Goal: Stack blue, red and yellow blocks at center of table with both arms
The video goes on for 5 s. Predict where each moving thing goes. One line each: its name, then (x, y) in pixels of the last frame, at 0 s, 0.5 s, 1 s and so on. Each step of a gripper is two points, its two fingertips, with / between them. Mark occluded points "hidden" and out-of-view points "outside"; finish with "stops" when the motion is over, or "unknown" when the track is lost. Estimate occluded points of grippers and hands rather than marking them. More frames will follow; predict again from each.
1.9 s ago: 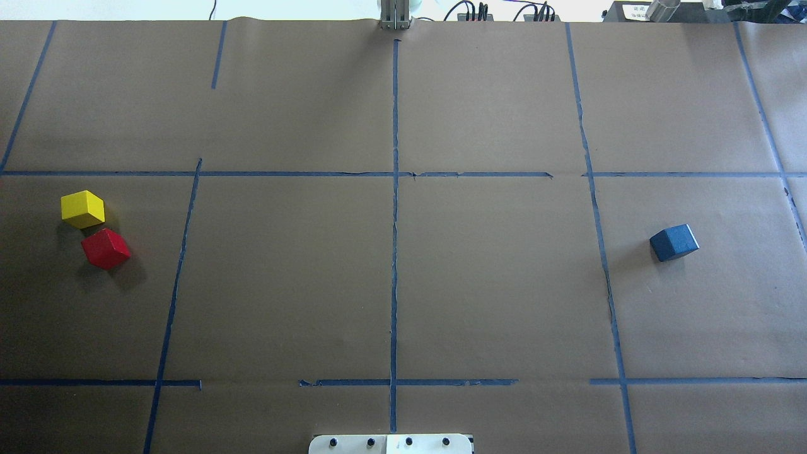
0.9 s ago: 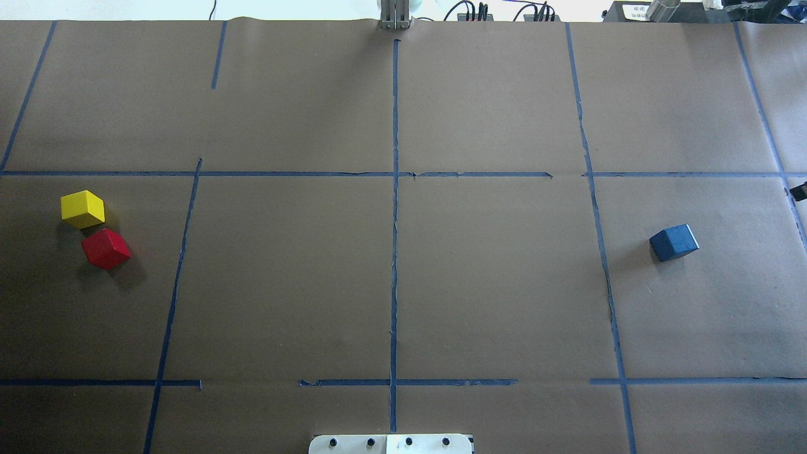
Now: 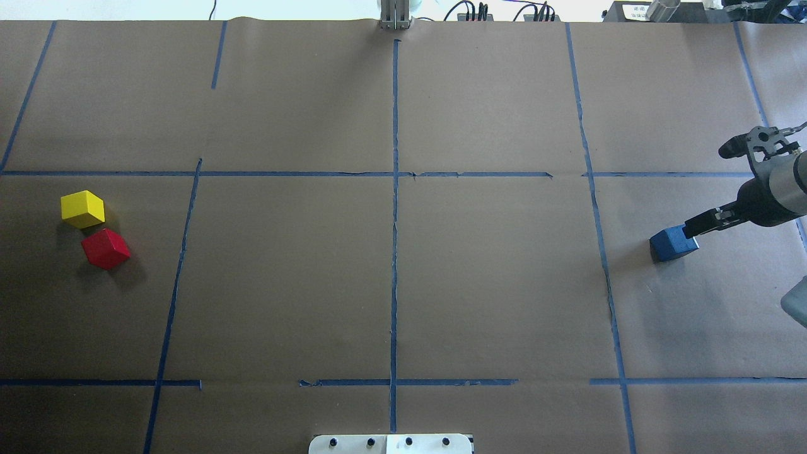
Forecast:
blue block: (673, 242) (673, 242) (672, 243) (657, 237) (585, 219) (455, 222) (382, 233) (386, 233) stops
robot's right gripper: (682, 235)/(724, 223) (663, 246)/(703, 232) (654, 256)/(691, 242) (643, 247)/(665, 239) (563, 224)/(586, 219) (428, 225)/(455, 224) (367, 237)/(394, 238) (373, 240)/(399, 240) (368, 224)/(407, 224) (400, 169)/(448, 170) (552, 125)/(596, 118)

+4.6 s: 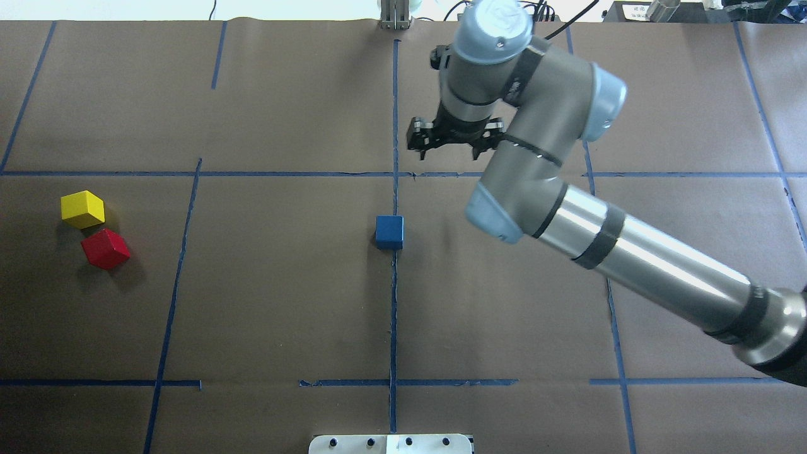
red block: (106, 248) (106, 248) (106, 248) (106, 248) (106, 248) (106, 248) (106, 248) (107, 248) (109, 248) (139, 235) (176, 217)
robot's left gripper: outside outside outside (9, 172)/(40, 198) (72, 203)/(99, 234) (92, 227)/(117, 258) (92, 231)/(117, 261) (94, 233)/(118, 263) (103, 239)/(125, 266) (114, 243)/(129, 260) (160, 219)/(182, 229)
robot's right gripper: (424, 158)/(472, 158) (597, 122)/(640, 111) (797, 167)/outside outside outside stops

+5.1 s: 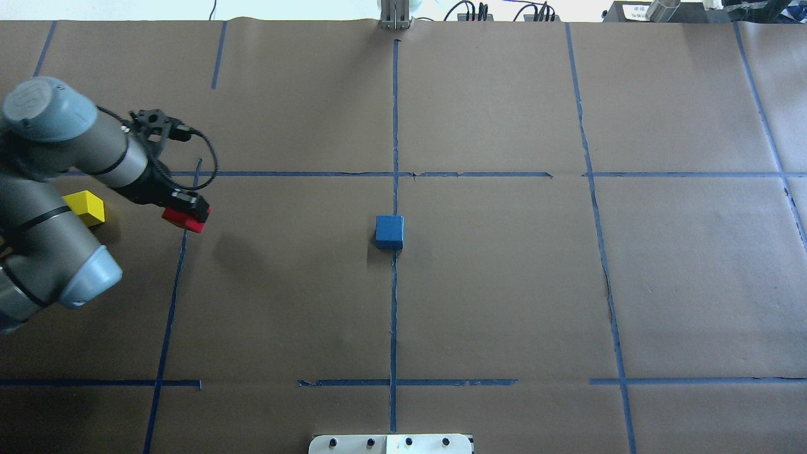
red block: (185, 213) (281, 212) (377, 211) (387, 223) stops
robot's left gripper: (182, 213)/(206, 221) (296, 214)/(323, 217) (368, 212)/(396, 213) (376, 225)/(404, 226) (376, 229)/(404, 230) (370, 227)/(410, 229) (360, 206)/(409, 210) (259, 166)/(305, 179) (113, 148)/(146, 174) (62, 166)/(79, 202) (52, 185)/(63, 223)

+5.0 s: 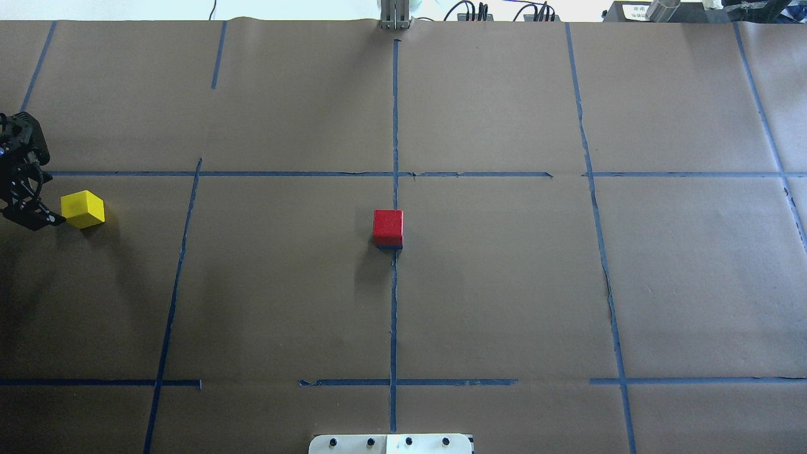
yellow block: (82, 209) (82, 209) (88, 208) (88, 208) (88, 208) (88, 208) (88, 208) (89, 209) (101, 209) (150, 184) (233, 184)
robot's left gripper: (51, 183)/(63, 222) (67, 199)/(76, 237) (79, 194)/(87, 233) (72, 185)/(82, 224) (68, 184)/(79, 222) (70, 187)/(80, 225) (76, 189)/(86, 225) (87, 204)/(95, 237) (95, 210)/(104, 229) (126, 185)/(149, 193) (225, 191)/(255, 193)

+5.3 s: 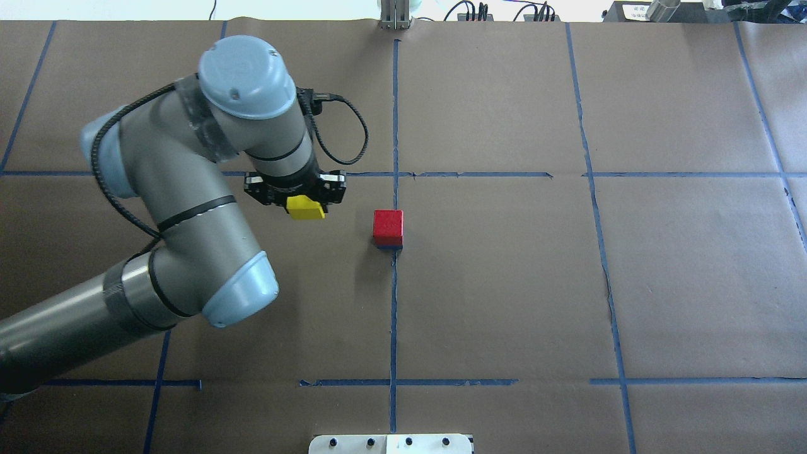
yellow block: (306, 202) (375, 213) (387, 215) stops
robot's left gripper: (293, 210)/(324, 209) (367, 221)/(397, 219) (378, 225)/(407, 225) (377, 225)/(407, 224) (373, 218)/(403, 218) (370, 219)/(404, 219) (372, 219)/(408, 219) (354, 186)/(407, 184) (250, 152)/(303, 157) (24, 142)/(69, 158) outside

